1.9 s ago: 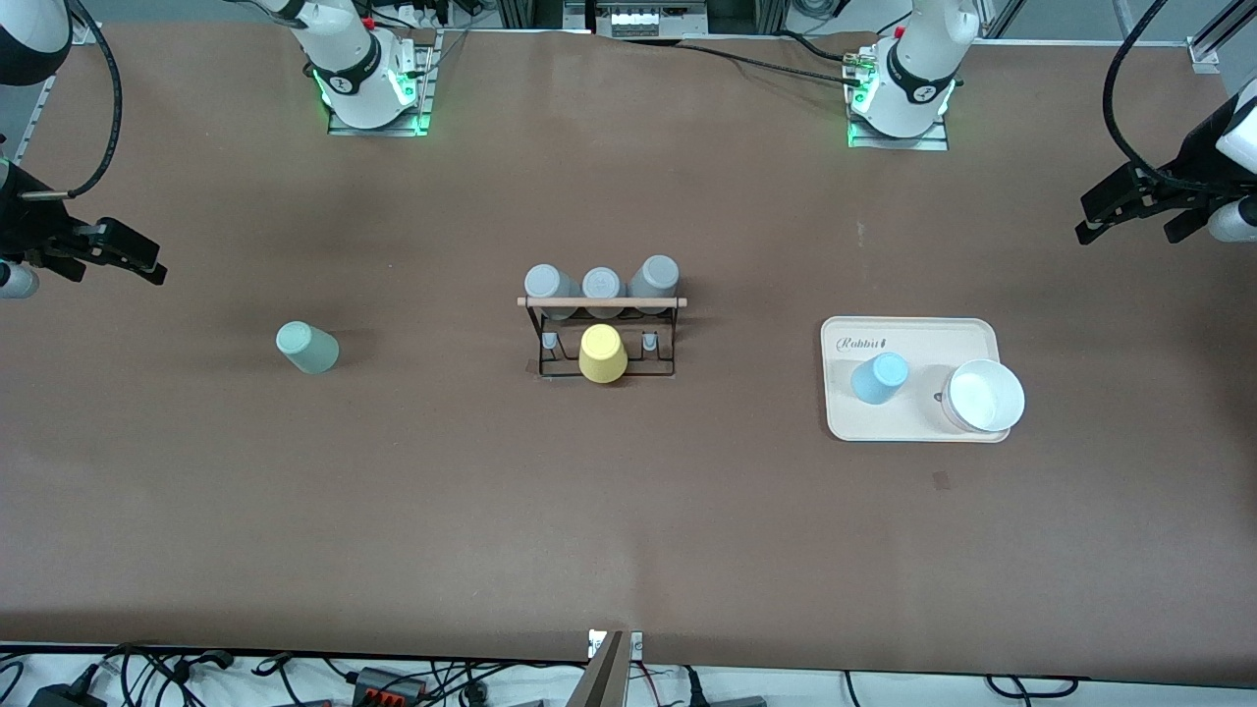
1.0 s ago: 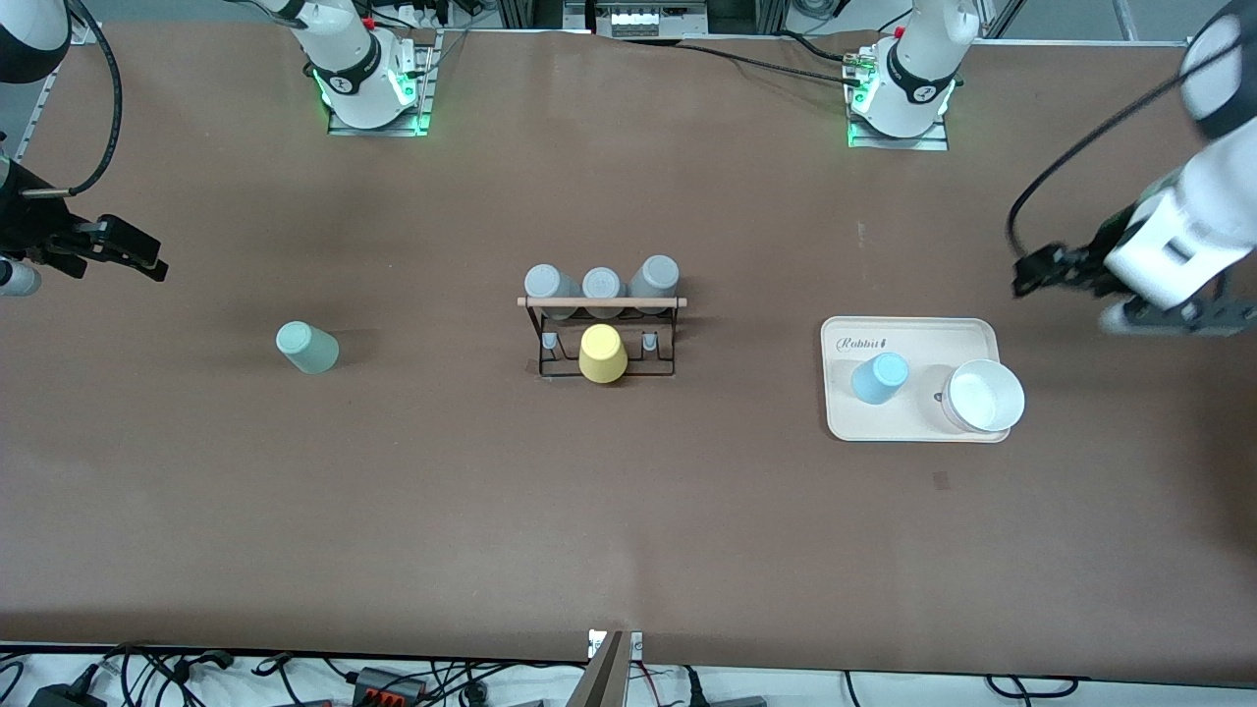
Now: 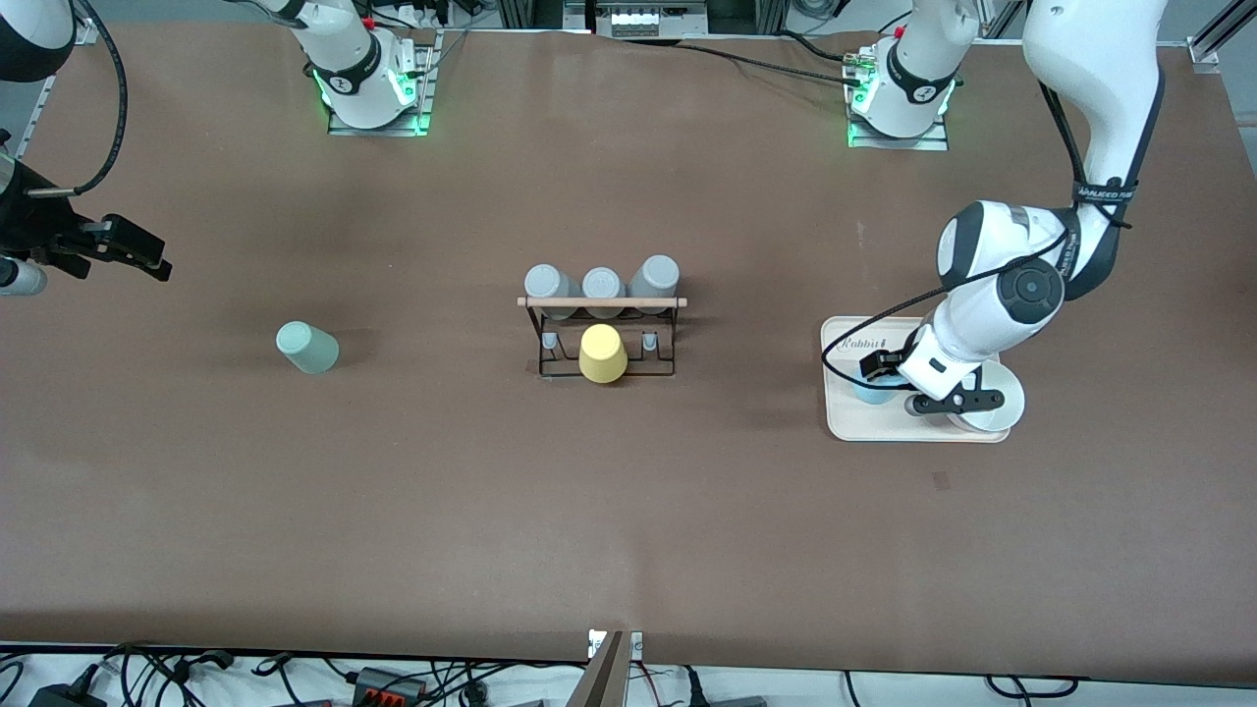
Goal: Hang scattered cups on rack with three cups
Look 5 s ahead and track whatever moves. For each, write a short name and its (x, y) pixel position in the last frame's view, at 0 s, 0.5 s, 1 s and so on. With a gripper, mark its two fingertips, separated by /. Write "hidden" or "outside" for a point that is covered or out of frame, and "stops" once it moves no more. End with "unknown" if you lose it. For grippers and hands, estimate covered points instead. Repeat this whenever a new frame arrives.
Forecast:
light blue cup: (880, 377) (880, 381) (873, 389) (800, 378) (689, 353) (656, 352) hidden hidden hidden (652, 353) (652, 353)
robot's left gripper: (870, 377)/(924, 372) (873, 377)/(908, 375) (881, 396)/(919, 391) (790, 378)/(830, 364) (677, 342)/(714, 324) (644, 345)/(679, 327) (641, 354)/(674, 336) (638, 362)/(682, 338) (751, 385)/(810, 353) (942, 361)/(1012, 344) (1056, 300)/(1135, 301)
robot's right gripper: (89, 272)/(164, 274) (89, 272)/(164, 274) (89, 272)/(164, 274) (90, 271)/(164, 274) (90, 271)/(164, 274) (90, 271)/(164, 274) (91, 272)/(166, 274) (107, 282)/(179, 284) (170, 305)/(235, 305) (218, 324)/(278, 322) (254, 342)/(309, 341)

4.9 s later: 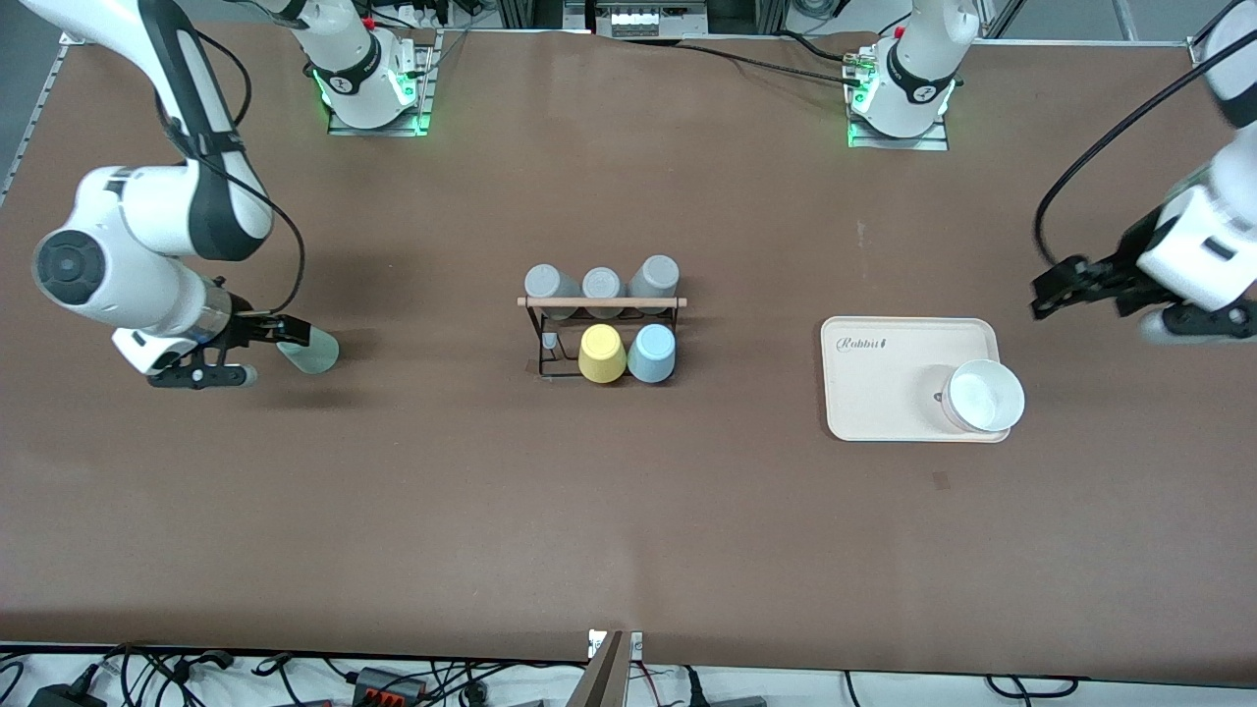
pale green cup: (306, 348) (306, 348) (306, 348) (306, 349) (301, 353) (362, 350) (466, 342) (529, 341) (547, 347) stops
robot's left gripper: (1040, 311)/(1118, 309) (1090, 271)/(1174, 278) (1076, 253)/(1160, 261) stops
robot's right gripper: (247, 341)/(303, 340) (268, 349)/(319, 349) (273, 347)/(323, 347) (280, 344)/(326, 345) (276, 349)/(313, 348) (307, 349)/(352, 344) (442, 326)/(486, 330) (507, 326)/(548, 335) (518, 332)/(558, 341) (524, 337)/(563, 345) (526, 341)/(564, 349)

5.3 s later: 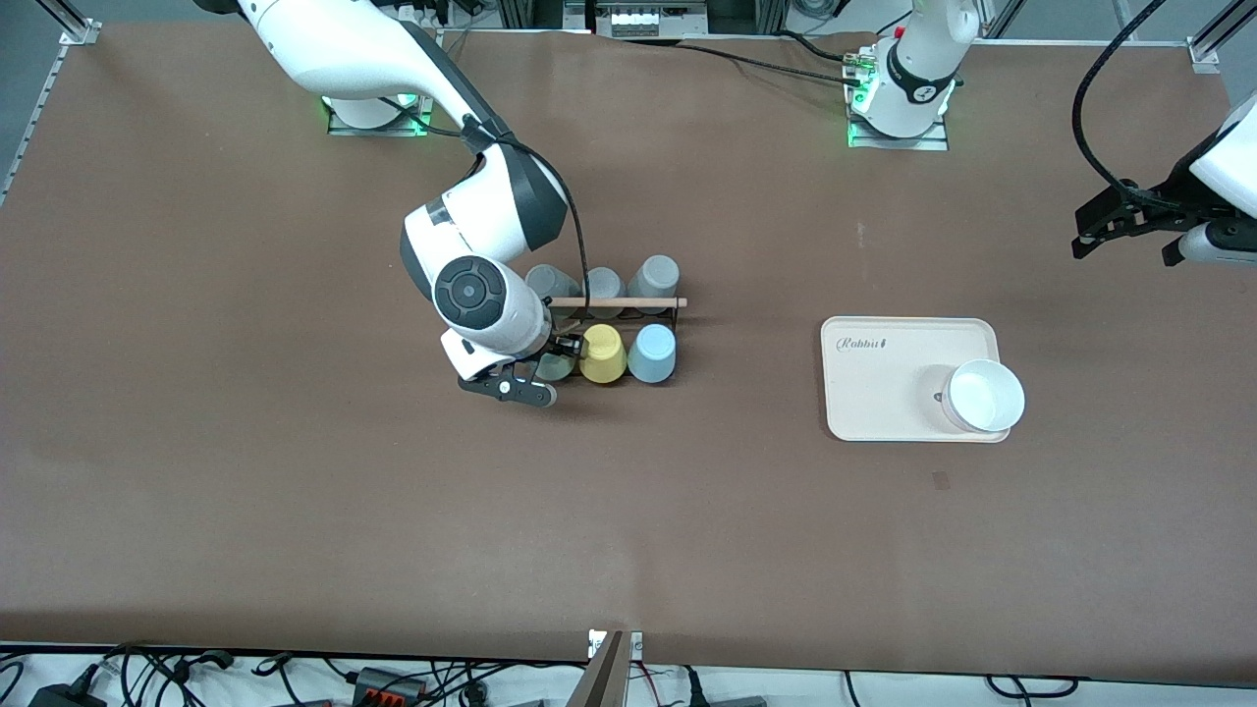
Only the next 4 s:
robot's right gripper: (521, 341)/(568, 351) (493, 350)/(551, 365) (324, 376)/(386, 391) (191, 375)/(255, 389) (121, 363)/(190, 376) (37, 327)/(116, 334) (64, 269)/(142, 273) (82, 254)/(158, 257) (85, 255)/(162, 258)

